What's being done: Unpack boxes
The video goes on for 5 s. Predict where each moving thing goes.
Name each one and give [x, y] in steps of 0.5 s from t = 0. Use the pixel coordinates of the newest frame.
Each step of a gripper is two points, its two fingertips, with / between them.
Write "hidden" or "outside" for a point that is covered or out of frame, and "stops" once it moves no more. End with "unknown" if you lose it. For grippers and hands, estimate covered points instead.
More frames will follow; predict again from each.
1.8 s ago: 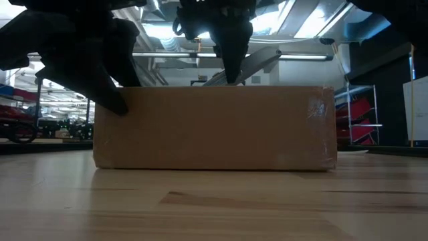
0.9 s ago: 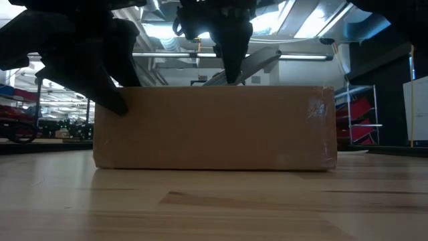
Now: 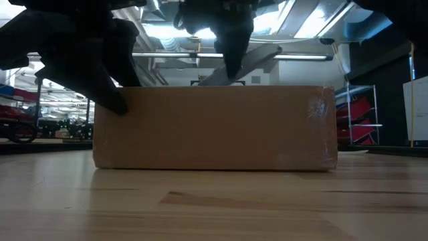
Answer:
gray utility knife: [239, 67] [237, 60] [234, 53] [223, 27] [235, 39] [247, 50] [254, 63] [253, 68] [252, 68] [249, 69] [246, 72]
right gripper: [231, 78]/[234, 76] [231, 67]/[234, 66] [228, 60]/[231, 59] [218, 36]/[222, 34] [229, 46]/[233, 44] [241, 56]/[244, 55] [248, 70]/[250, 68] [247, 76]/[249, 73] [246, 75]/[248, 73] [243, 77]/[246, 75] [239, 80]/[242, 77]

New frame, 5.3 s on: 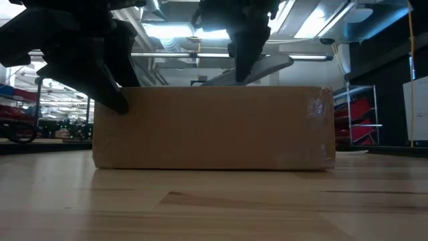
gray utility knife: [246, 74] [250, 75] [258, 75] [267, 75] [274, 74] [269, 69] [267, 68] [267, 67] [268, 70] stops
right gripper: [240, 82]/[243, 79] [243, 84]/[246, 81] [250, 86]/[252, 83] [257, 88]/[259, 84] [265, 87]/[265, 83] [265, 79]/[265, 76] [265, 76]/[264, 73] [264, 75]/[263, 72] [263, 80]/[263, 76] stops

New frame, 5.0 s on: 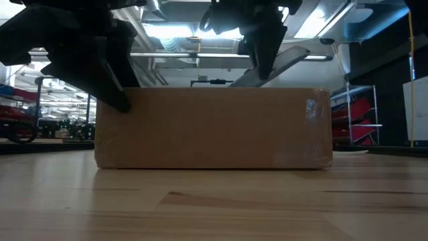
gray utility knife: [268, 70] [259, 66] [261, 68] [263, 70] [265, 70] [267, 70] [269, 71] [269, 71] [276, 72] [281, 72] [284, 71]
right gripper: [263, 80]/[263, 76] [256, 74]/[257, 72] [257, 76]/[257, 74] [259, 78]/[260, 76] [261, 79]/[261, 76] [262, 79]/[263, 76] [263, 81]/[264, 77] [263, 82]/[264, 79] [271, 83]/[270, 79] [276, 83]/[275, 80] [279, 83]/[277, 79]

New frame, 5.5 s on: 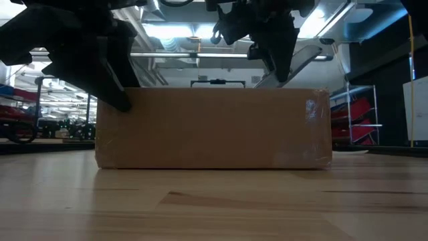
gray utility knife: [286, 71] [286, 71] [286, 71] [286, 71] [286, 71] [278, 65] [260, 52] [292, 57] [311, 62] [299, 60] [293, 67]
right gripper: [282, 82]/[280, 79] [282, 82]/[280, 79] [282, 82]/[280, 79] [282, 82]/[280, 79] [282, 82]/[280, 79] [274, 75]/[273, 72] [256, 57]/[258, 56] [286, 64]/[287, 62] [306, 69]/[305, 67] [294, 66]/[294, 64] [289, 74]/[289, 71]

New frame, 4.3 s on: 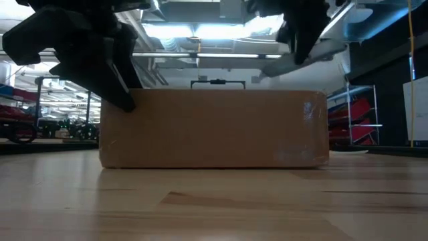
gray utility knife: [304, 58] [292, 62] [295, 73] [295, 74] [295, 74] [295, 75] [297, 75] [298, 76] [302, 76] [308, 76] [314, 76]
right gripper: [298, 65]/[299, 63] [288, 68]/[288, 66] [292, 82]/[290, 79] [292, 82]/[290, 79] [292, 83]/[290, 80] [293, 84]/[291, 80] [294, 84]/[292, 81] [295, 85]/[293, 82] [299, 86]/[296, 83] [304, 87]/[302, 83] [312, 86]/[308, 82]

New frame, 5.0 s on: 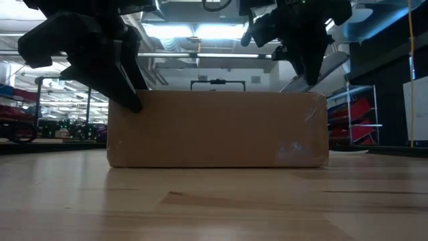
gray utility knife: [314, 76] [320, 75] [324, 74] [327, 73] [318, 54] [327, 57] [324, 57] [327, 57] [339, 62] [347, 71] [344, 81]
left gripper: [139, 112]/[150, 109] [139, 112]/[150, 109] [139, 112]/[150, 109] [139, 112]/[150, 109] [139, 112]/[150, 109] [130, 107]/[144, 106] [122, 106]/[140, 104] stops
right gripper: [312, 86]/[308, 82] [319, 84]/[315, 81] [324, 84]/[319, 80] [326, 83]/[322, 80] [310, 59]/[314, 58] [314, 63]/[318, 67] [308, 60]/[312, 69] [309, 59]/[315, 70] [318, 66]/[324, 75] [323, 77]/[330, 83] [319, 87]/[327, 92]

